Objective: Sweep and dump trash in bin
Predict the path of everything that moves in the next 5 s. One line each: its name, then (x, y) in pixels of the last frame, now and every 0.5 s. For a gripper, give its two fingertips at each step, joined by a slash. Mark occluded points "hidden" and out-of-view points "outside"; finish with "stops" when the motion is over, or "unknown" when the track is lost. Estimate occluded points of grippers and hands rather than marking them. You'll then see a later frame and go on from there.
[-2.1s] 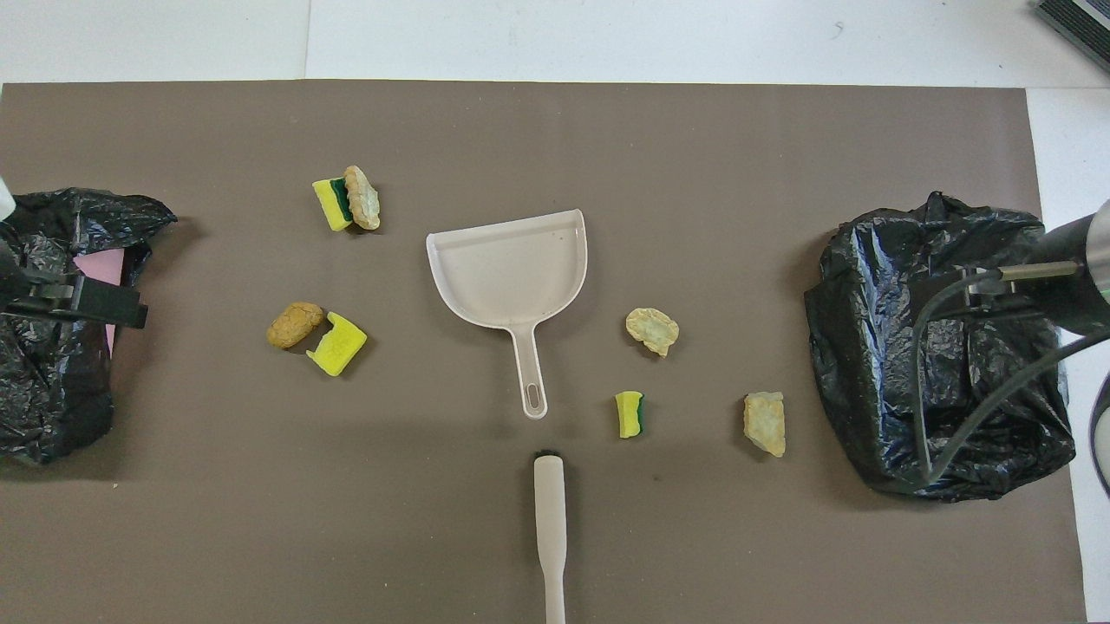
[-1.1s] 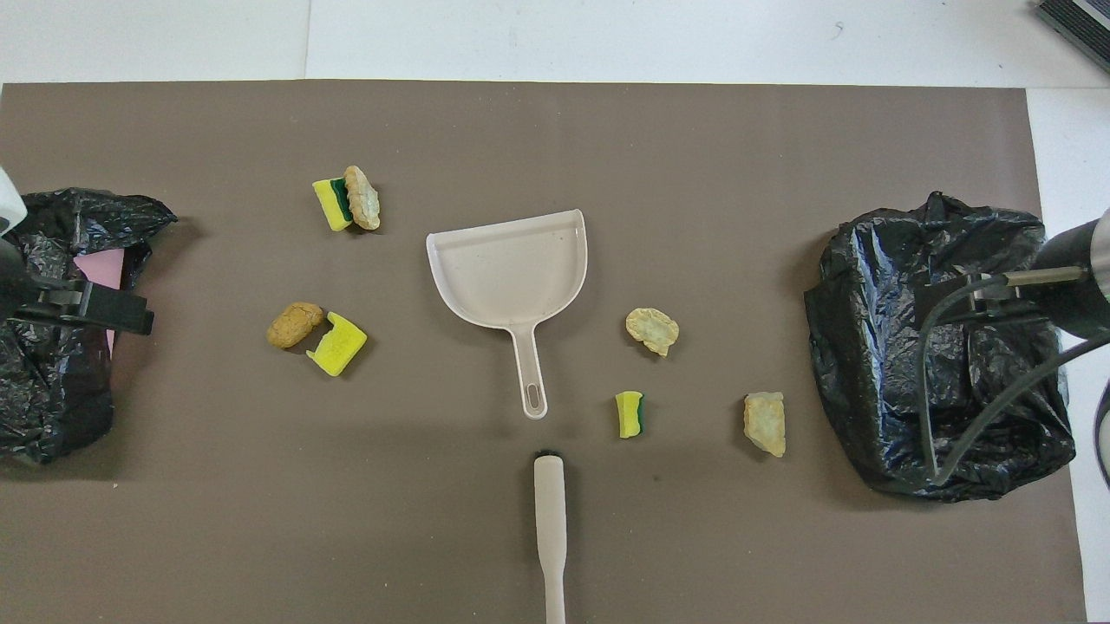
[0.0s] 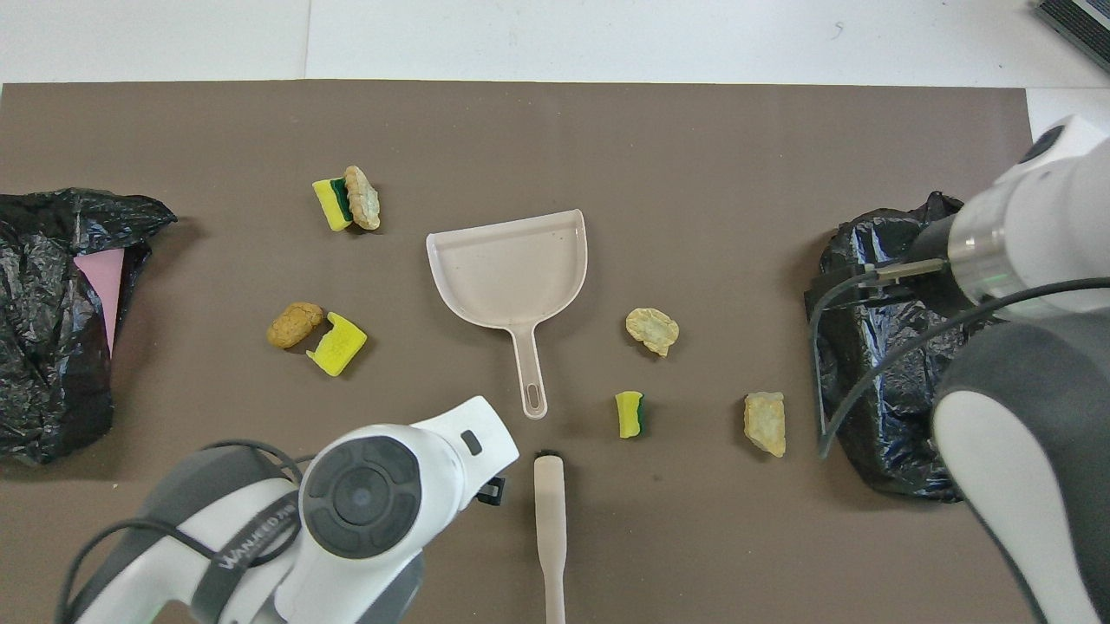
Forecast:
beige dustpan: (512, 283) (512, 283) (512, 283) (512, 283) (510, 282) (504, 281) (506, 268) (530, 237) (530, 261) (530, 304) (519, 317)
beige hand brush: (552, 549) (552, 549) (552, 549) (552, 549) hidden (539, 555) (489, 568) (418, 531) (342, 457) (238, 403) (290, 393)
brown nugget: (295, 324) (295, 324) (295, 324) (295, 324) (295, 324) (295, 324) (295, 324) (295, 324) (295, 324) (297, 323) (321, 315)
robot's left gripper: (514, 502)/(444, 488) (575, 580)/(508, 567) (591, 609)/(526, 599) (588, 606)/(527, 597) (565, 605)/(542, 601) (535, 618)/(516, 616) (473, 619)/(453, 620) (419, 548)/(399, 552) (332, 464)/(312, 470) (251, 442)/(230, 447) (313, 427)/(295, 432)
robot's right gripper: (874, 286)/(786, 298) (697, 295)/(619, 307) (591, 311)/(522, 328) (546, 344)/(485, 363) (543, 350)/(505, 362) (535, 354)/(514, 361) (566, 315)/(545, 325) (607, 286)/(592, 305) (615, 290)/(609, 312) (609, 297)/(608, 319) (599, 303)/(599, 326)

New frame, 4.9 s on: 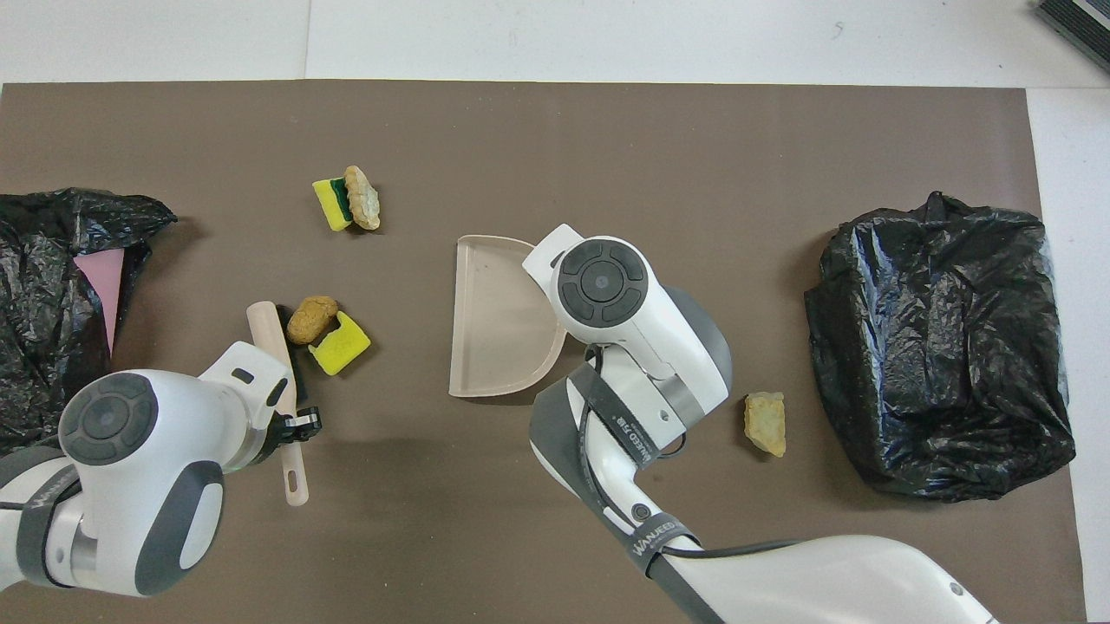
beige hand brush: (277, 395) (373, 378) (469, 361) (430, 309) (375, 268) (299, 206) (290, 194) (338, 244) (408, 324) (412, 348) (372, 336)
brown nugget: (310, 319) (391, 286) (464, 257) (473, 260) (470, 260) (470, 260) (470, 260) (476, 265) (504, 284) (519, 295) (519, 295)
notched yellow sponge piece: (342, 345) (413, 338) (512, 318) (527, 321) (525, 322) (525, 322) (525, 322) (527, 323) (532, 330) stops
yellow and green sponge piece: (333, 203) (333, 203) (333, 203) (333, 203) (333, 203) (333, 203) (338, 205) (387, 245) (460, 322) (484, 356) (479, 355)
pale oblong bread piece: (363, 198) (363, 198) (363, 198) (363, 198) (363, 198) (363, 198) (367, 200) (407, 229) (470, 295) (492, 326) (489, 324)
robot's left gripper: (302, 429)/(284, 435) (398, 413)/(381, 417) (496, 398)/(478, 399) (424, 335)/(405, 337) (315, 261)/(296, 261) (261, 222)/(244, 215) (283, 243)/(269, 233) (333, 298)/(320, 288) (407, 389)/(394, 379) (419, 393)/(402, 388) (379, 376)/(361, 378)

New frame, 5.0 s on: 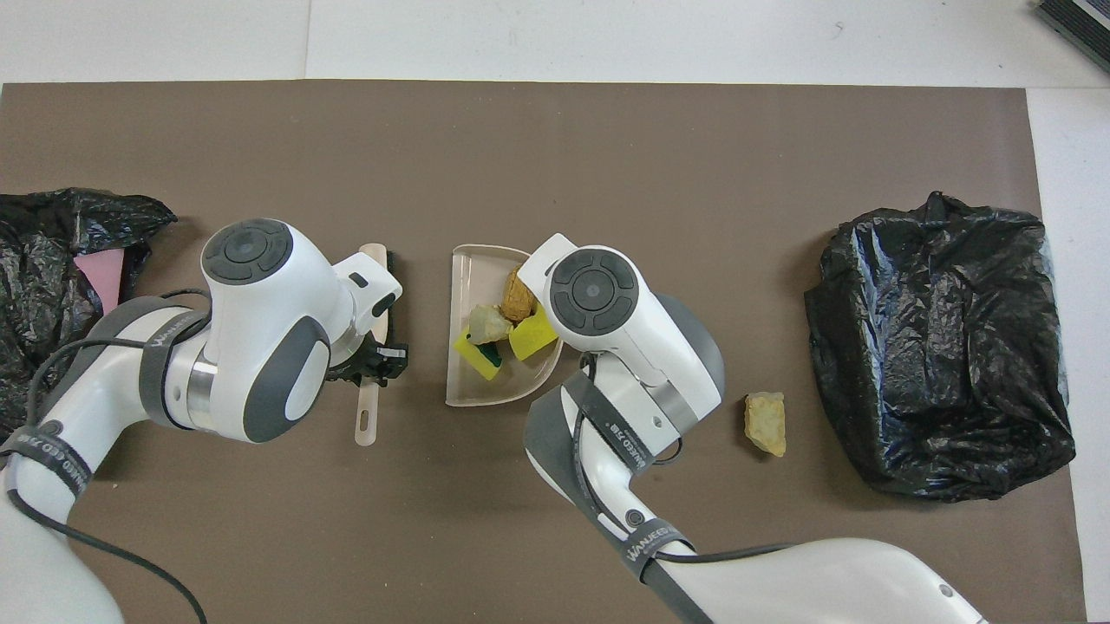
beige dustpan: (515, 326) (517, 323) (627, 286) (850, 284) (1007, 319) (1018, 344) (1018, 359) (1058, 363) (1084, 365) (1090, 366) (1085, 337)
beige hand brush: (371, 336) (359, 341) (387, 368) (459, 457) (481, 489) stops
brown nugget: (519, 295) (520, 290) (631, 249) (842, 245) (995, 278) (1001, 305) (936, 338) (918, 368) (911, 380) stops
notched yellow sponge piece: (534, 333) (536, 330) (650, 296) (871, 293) (1032, 322) (1051, 341) (1028, 358) (1053, 372) (1035, 375) (994, 366) (997, 361)
yellow and green sponge piece: (479, 355) (480, 352) (587, 320) (809, 322) (971, 358) (984, 389) (923, 424) (934, 447) (938, 456) stops
pale oblong bread piece: (489, 324) (491, 321) (598, 287) (816, 290) (981, 332) (988, 363) (912, 393) (933, 412) (942, 419) stops
robot's left gripper: (379, 377)/(361, 378) (370, 385)/(352, 387) (424, 416)/(406, 418) (488, 500)/(470, 503) (500, 529)/(480, 532) (491, 446)/(426, 459) (421, 353)/(354, 367) (338, 284)/(264, 297) (219, 266)/(140, 272) (169, 294)/(82, 294) (151, 311)/(60, 312)
robot's right gripper: (596, 311)/(596, 333) (620, 290)/(620, 313) (768, 259)/(769, 285) (972, 250)/(975, 278) outside outside outside outside outside outside outside

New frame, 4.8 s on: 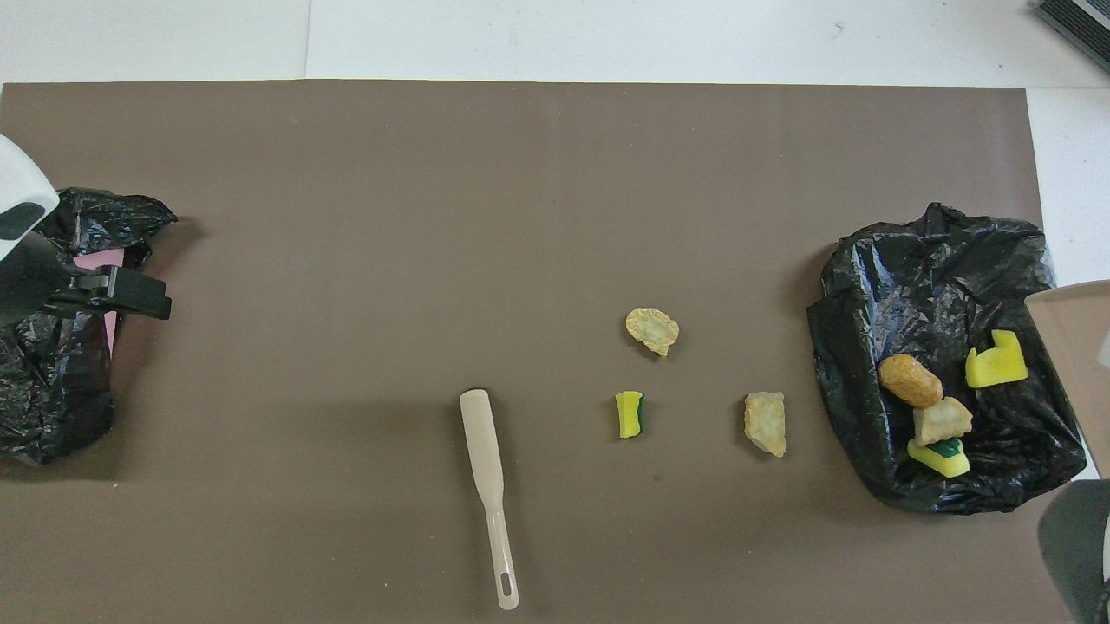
beige dustpan: (1096, 364) (1071, 301) (1016, 260) (830, 200) (762, 183) (575, 176) (485, 210) (476, 223) stops
robot's left gripper: (155, 311)/(65, 311) (153, 309)/(62, 309) (140, 312)/(45, 309) (130, 309)/(32, 301) (131, 309)/(34, 300) (133, 311)/(37, 302) (135, 313)/(39, 304) (141, 314)/(45, 305) (188, 313)/(97, 298) (274, 292)/(192, 271) (386, 284)/(314, 264)
robot's right gripper: outside outside (1051, 219)/(1040, 251) (820, 218)/(800, 239) (658, 239)/(634, 248) (534, 274)/(511, 276) (487, 300)/(464, 302) (487, 299)/(465, 301) (500, 299)/(454, 300) (520, 429)/(461, 437) (538, 536)/(466, 551)

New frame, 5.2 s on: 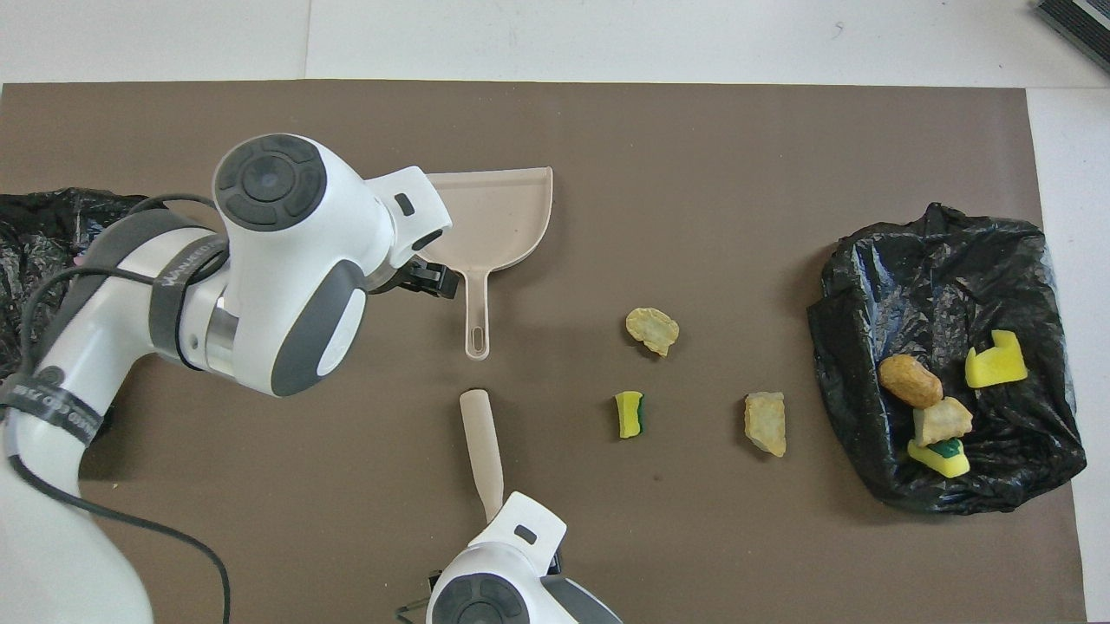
beige dustpan: (475, 229) (475, 229) (481, 228) (498, 226) (465, 217) (448, 226) (431, 280) (422, 316) (433, 345) (460, 371) (477, 382)
beige hand brush: (487, 489) (487, 489) (489, 488) (498, 482) (539, 471) (621, 461) (762, 452) (810, 464) (811, 472) (759, 485) (720, 477)
pale squarish bread piece: (765, 423) (765, 423) (765, 423) (765, 423) (765, 423) (765, 423) (765, 423) (765, 423) (760, 423) (733, 422) (696, 415)
robot's left gripper: (435, 285)/(366, 267) (508, 310)/(445, 297) (517, 315)/(464, 305) (490, 301)/(467, 297) (433, 282)/(411, 276) (400, 303)/(379, 291) (354, 348)/(336, 332) (339, 367)/(327, 347) (339, 386)/(334, 363) (371, 390)/(370, 366) (392, 403)/(392, 380)
robot's right gripper: (533, 553)/(465, 569) (529, 551)/(469, 566) (512, 554)/(492, 559) (514, 546)/(496, 550) (567, 542)/(547, 544) (674, 534)/(653, 533) (790, 524)/(768, 522) (833, 539)/(811, 536) (799, 551)/(779, 546) (743, 554)/(724, 548) (691, 527)/(672, 522)

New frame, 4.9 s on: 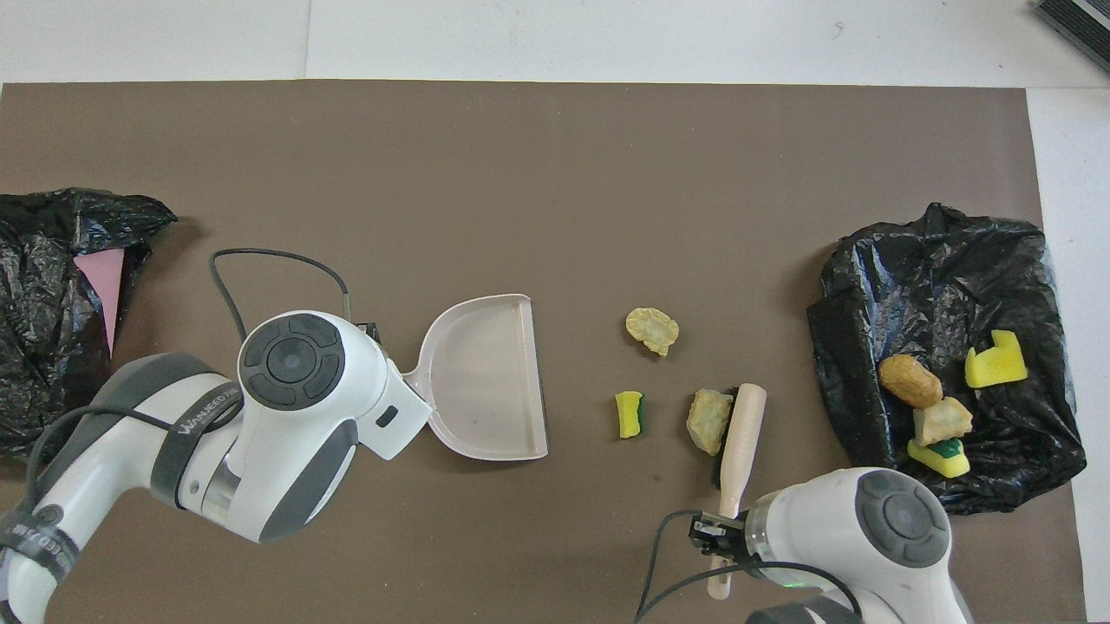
beige dustpan: (474, 380) (493, 392) (493, 392) (493, 390) (497, 384) (498, 380) (496, 380) (494, 378) (469, 346) (456, 332) (393, 300)
beige hand brush: (734, 482) (649, 453) (598, 450) (582, 426) (672, 341) (648, 340) (579, 372) (552, 371) (548, 412) (548, 444) (543, 513)
pale rounded bread piece: (652, 329) (652, 329) (652, 329) (652, 329) (652, 329) (609, 338) (545, 354) (522, 354) (499, 325) (486, 310) (422, 274)
small yellow and green sponge piece: (630, 414) (600, 422) (556, 436) (523, 444) (527, 431) (529, 425) (527, 425) (526, 423) (506, 393) (494, 379) (430, 349)
pale squarish bread piece: (709, 419) (620, 397) (560, 403) (516, 404) (522, 388) (524, 383) (516, 386) (506, 387) (482, 356) (468, 343) (404, 309)
robot's left gripper: (389, 401)/(388, 378) (400, 407)/(399, 384) (405, 402)/(404, 379) (405, 402)/(404, 379) (406, 403)/(403, 380) (406, 404)/(403, 381) (406, 407)/(403, 384) (405, 401)/(401, 379) (385, 377)/(381, 356) (332, 345)/(328, 323) (244, 309)/(242, 286)
robot's right gripper: (701, 532)/(682, 526) (599, 531)/(581, 528) (541, 509)/(521, 507) (614, 435)/(594, 436) (739, 370)/(720, 373) (677, 405)/(659, 409) (597, 440)/(579, 442) (556, 437)/(536, 438) (564, 481)/(543, 483) (570, 569)/(550, 571) (559, 618)/(539, 620)

